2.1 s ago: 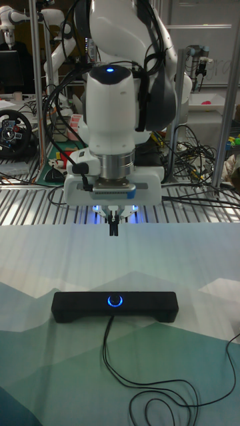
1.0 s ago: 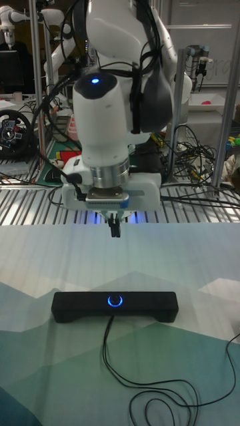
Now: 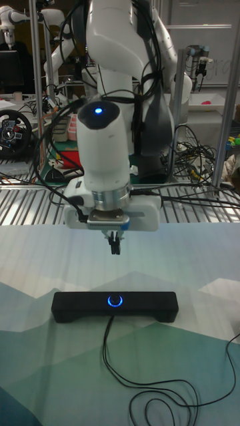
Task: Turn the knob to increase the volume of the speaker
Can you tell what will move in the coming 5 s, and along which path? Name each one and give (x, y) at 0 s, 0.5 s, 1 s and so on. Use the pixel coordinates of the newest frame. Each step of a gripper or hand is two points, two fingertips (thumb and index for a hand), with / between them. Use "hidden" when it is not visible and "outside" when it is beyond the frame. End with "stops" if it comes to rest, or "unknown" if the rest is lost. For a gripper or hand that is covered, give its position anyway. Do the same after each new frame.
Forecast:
black soundbar speaker: (115, 306) (114, 306) (114, 305) (113, 295) (113, 275) (113, 277) (112, 279) stops
blue-lit volume knob: (115, 300) (114, 299) (113, 299) (113, 288) (113, 268) (112, 270) (112, 272) stops
robot gripper: (114, 254)/(118, 255) (113, 257)/(117, 258) (111, 261)/(116, 262) (111, 264)/(115, 264) (111, 264)/(115, 264) (111, 263)/(115, 263) (111, 261)/(115, 262) (110, 260)/(114, 261) (110, 259)/(114, 260) (112, 260)/(116, 260) (114, 260)/(118, 260)
human hand: outside outside outside (165, 303)/(149, 278) (160, 281)/(148, 259) outside outside outside outside outside outside

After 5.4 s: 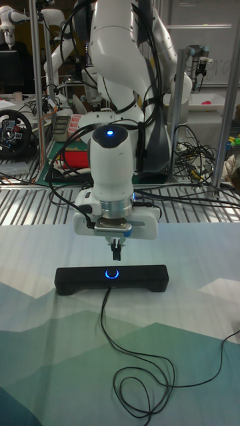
robot gripper: (115, 260)/(119, 261) (115, 258)/(119, 259) (115, 257)/(119, 257) (112, 258)/(116, 259) (110, 261)/(114, 261) (109, 266)/(113, 266) (109, 267)/(113, 268) (109, 268)/(113, 268) stops

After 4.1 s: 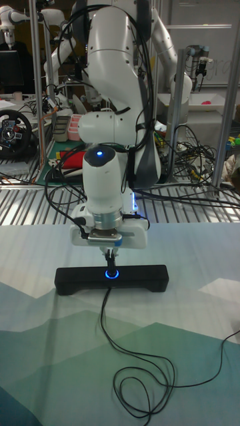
robot gripper: (109, 268)/(113, 269) (109, 269)/(113, 269) (110, 269)/(113, 270) (110, 271)/(114, 271) (110, 271)/(114, 271) (110, 271)/(114, 271) (109, 271)/(115, 272) (103, 270)/(121, 272) (99, 270)/(125, 273) (97, 271)/(129, 275) (98, 273)/(130, 276)

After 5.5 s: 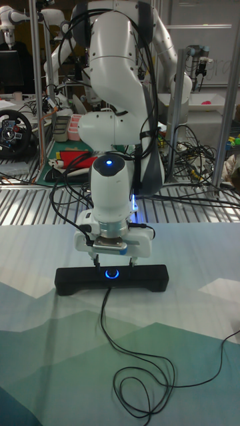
robot gripper: (98, 273)/(130, 277) (102, 274)/(127, 276) (106, 274)/(123, 276) (109, 274)/(119, 275) (109, 274)/(119, 275) (110, 273)/(119, 276) (110, 273)/(119, 276) (111, 272)/(119, 276) stops

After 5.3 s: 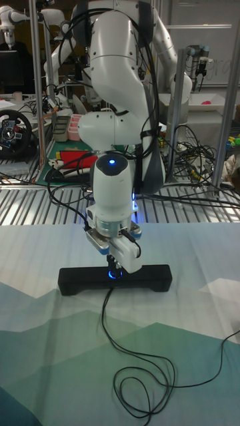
robot gripper: (113, 271)/(117, 277) (113, 271)/(117, 277) (113, 271)/(117, 277) (114, 271)/(117, 277) (114, 271)/(116, 277) (115, 271)/(115, 277) (116, 271)/(115, 277) (116, 271)/(114, 278) (117, 272)/(114, 278) stops

